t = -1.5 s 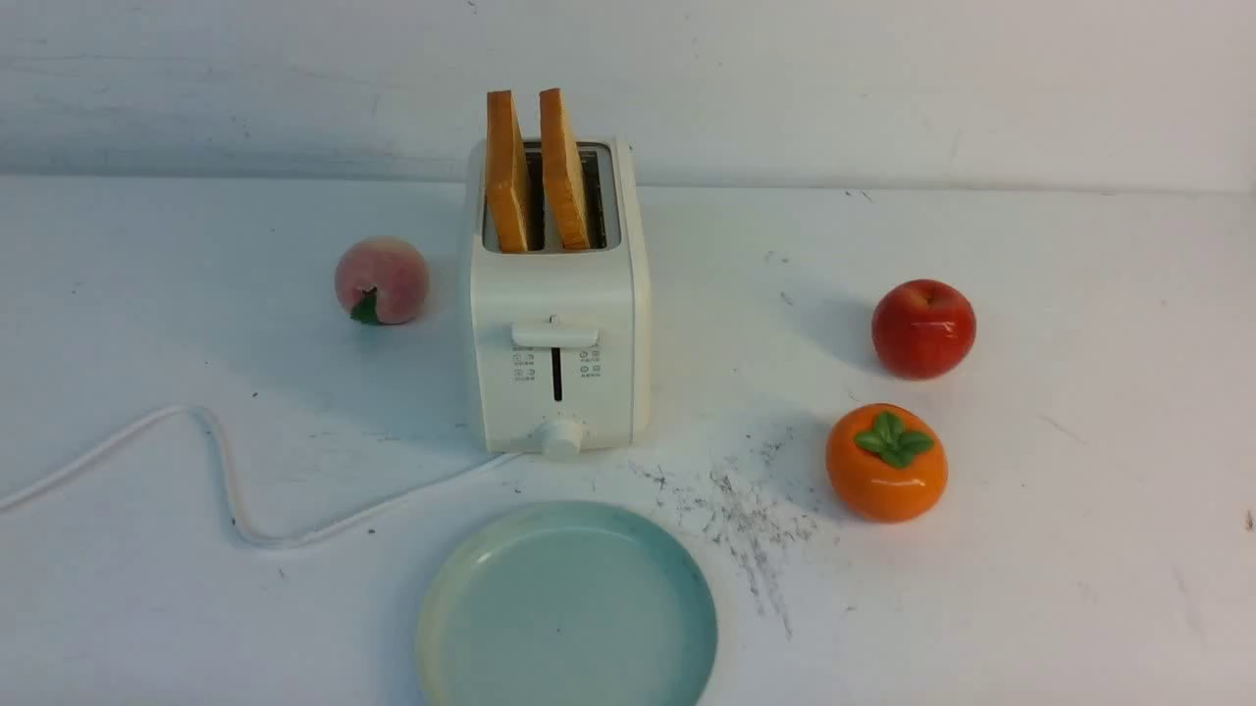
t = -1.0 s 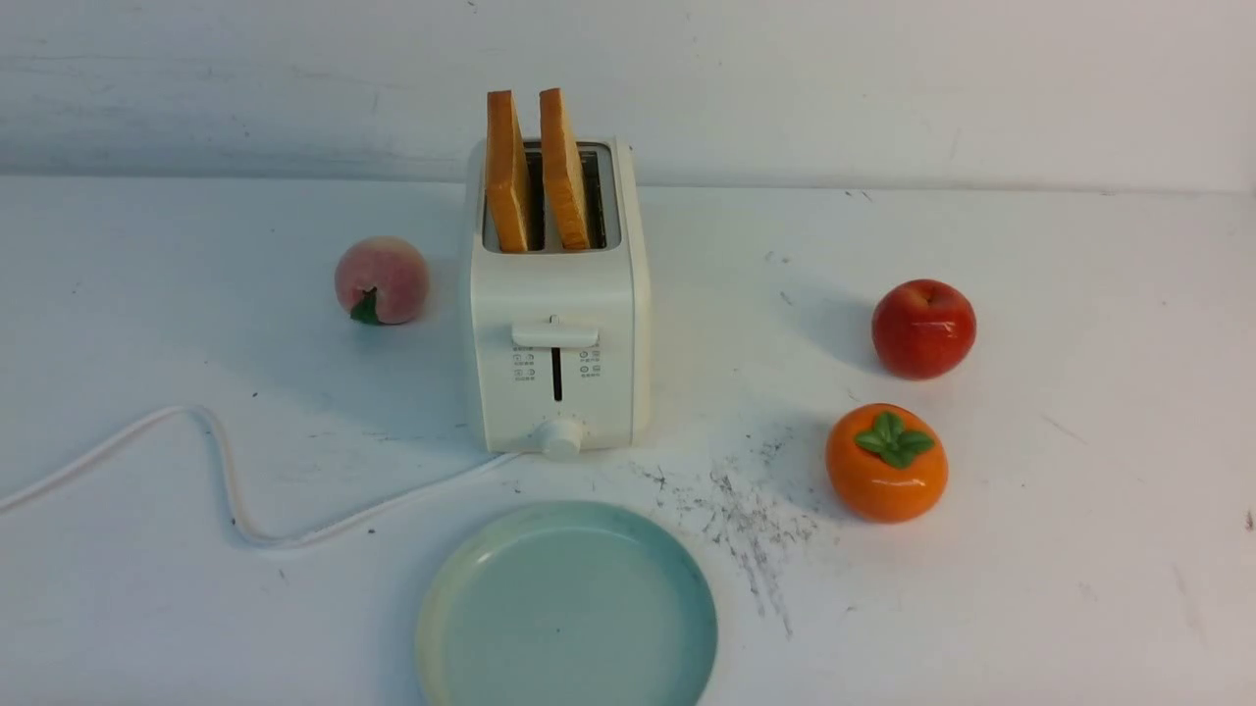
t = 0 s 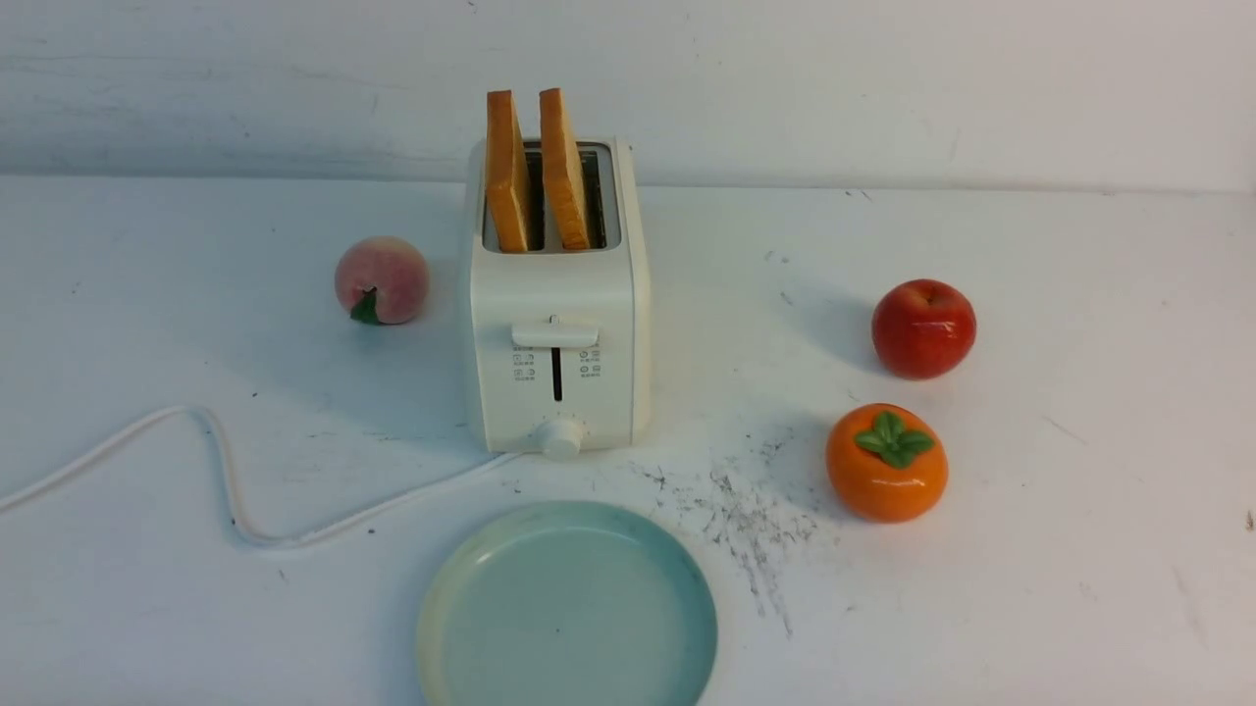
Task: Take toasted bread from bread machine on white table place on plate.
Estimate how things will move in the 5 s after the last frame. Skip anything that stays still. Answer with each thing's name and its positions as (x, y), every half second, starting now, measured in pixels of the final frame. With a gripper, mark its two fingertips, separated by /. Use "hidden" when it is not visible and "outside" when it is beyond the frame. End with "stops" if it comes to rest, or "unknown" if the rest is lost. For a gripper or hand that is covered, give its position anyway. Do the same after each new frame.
toast slice: (508, 175) (508, 175) (508, 175) (508, 175) (508, 175) (508, 175) (508, 175) (508, 175) (534, 173) (520, 173) (520, 173)
robot's left gripper: outside outside outside outside (291, 655)/(291, 655) (313, 596)/(313, 596) (312, 601)/(314, 599) (313, 610)/(317, 605) (317, 624)/(323, 617) (316, 626)/(325, 616) (319, 641)/(332, 627)
robot's right gripper: outside outside outside outside (1092, 503)/(1094, 503) (730, 421)/(732, 421) (562, 207)/(596, 194) (511, 208)/(559, 184) (559, 201)/(559, 201) outside (531, 157)/(584, 144)

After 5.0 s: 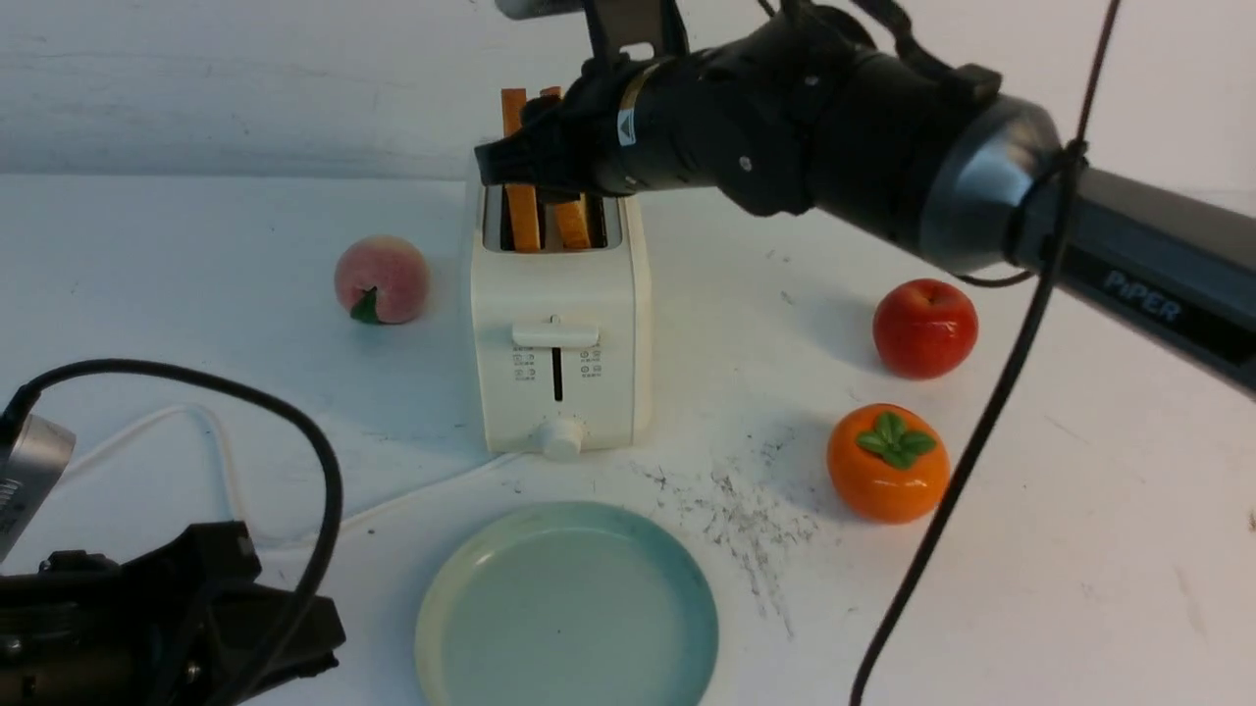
toast slice: (563, 173) (570, 172) (577, 171) (664, 44) (625, 203) (551, 441) (504, 593) (499, 613) (514, 628) stops
pale green plate: (567, 624) (567, 624) (567, 624) (567, 624) (567, 624) (567, 624) (556, 625) (527, 630) (516, 631) stops
robot's left gripper: (319, 641)/(332, 627) (319, 643)/(333, 628) (320, 650)/(335, 633) (317, 659)/(335, 641) (305, 677)/(326, 658) (300, 668)/(323, 648) (295, 660)/(320, 639) (293, 659)/(319, 637) (296, 583)/(319, 563) (378, 350)/(378, 350) (513, 196)/(516, 196)
robot's right gripper: (531, 157)/(584, 144) (557, 163)/(607, 157) (567, 209)/(601, 202) (638, 8)/(656, 5) (1040, 67)/(1066, 58) (668, 543)/(684, 538) (540, 607)/(555, 606) (527, 625)/(593, 603) (671, 513)/(736, 473) (1056, 422)/(1056, 422) outside

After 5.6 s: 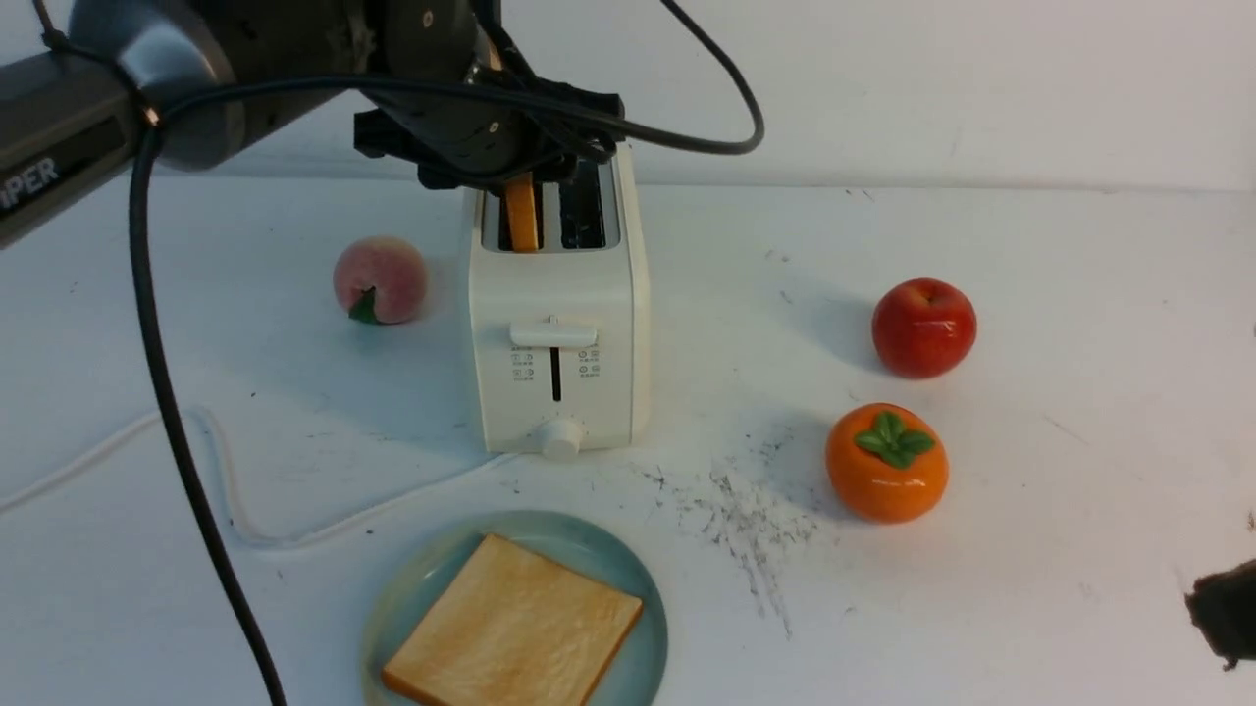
toast slice: (516, 173) (520, 173) (477, 63) (371, 221) (525, 570) (575, 604) (570, 602) (553, 604) (534, 626) stops
robot's left gripper: (504, 174)/(569, 168) (511, 202)/(561, 202) (442, 15)/(464, 10) (241, 124)/(270, 121) (509, 582)/(529, 579) (537, 606)/(556, 603) (513, 609)/(537, 607) (457, 586)/(520, 586) (395, 569)/(459, 575) (352, 487)/(357, 487) (356, 479)/(356, 479)
robot's right gripper: (1213, 620)/(1215, 618) (1196, 618)/(1198, 616) (1176, 608)/(1180, 605) (1146, 552)/(1152, 548) (1139, 542)/(1148, 536) (1138, 543)/(1149, 535) (1140, 548)/(1151, 539) (1129, 560)/(1141, 551) (1142, 600)/(1153, 590) outside outside

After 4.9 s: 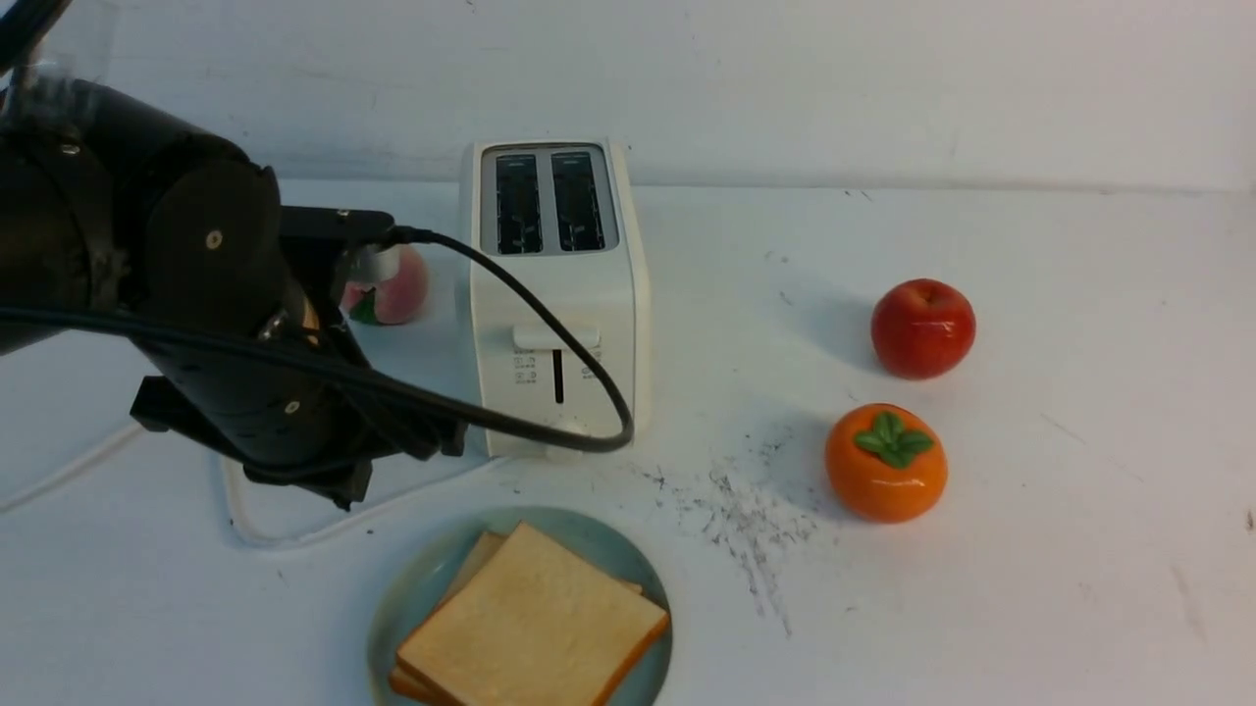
robot's left gripper: (354, 481)/(354, 481) (356, 479)/(356, 479) (364, 469)/(364, 469) (376, 452)/(376, 452) (390, 456)/(390, 456) (355, 443)/(356, 443) (193, 412)/(194, 412) (137, 431)/(140, 431) outside outside (18, 577)/(23, 577)

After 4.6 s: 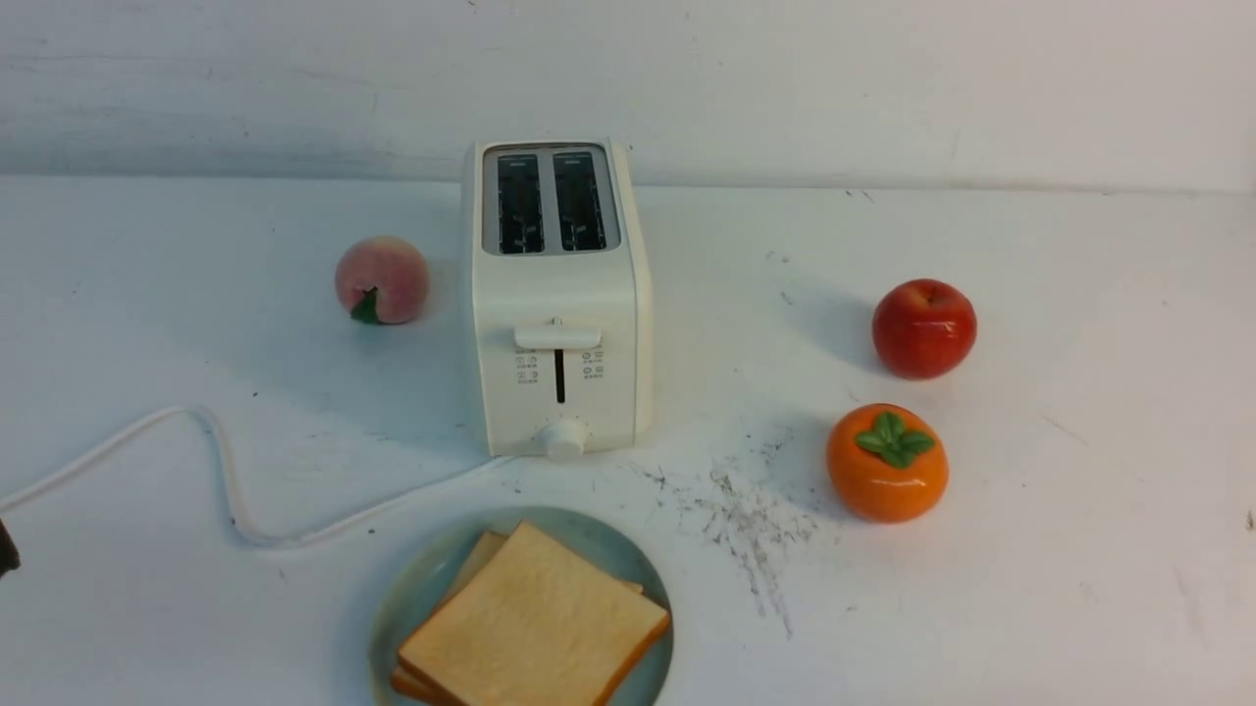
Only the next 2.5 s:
robot's left gripper: outside (25, 585)/(31, 585) (107, 684)/(114, 683) outside outside outside

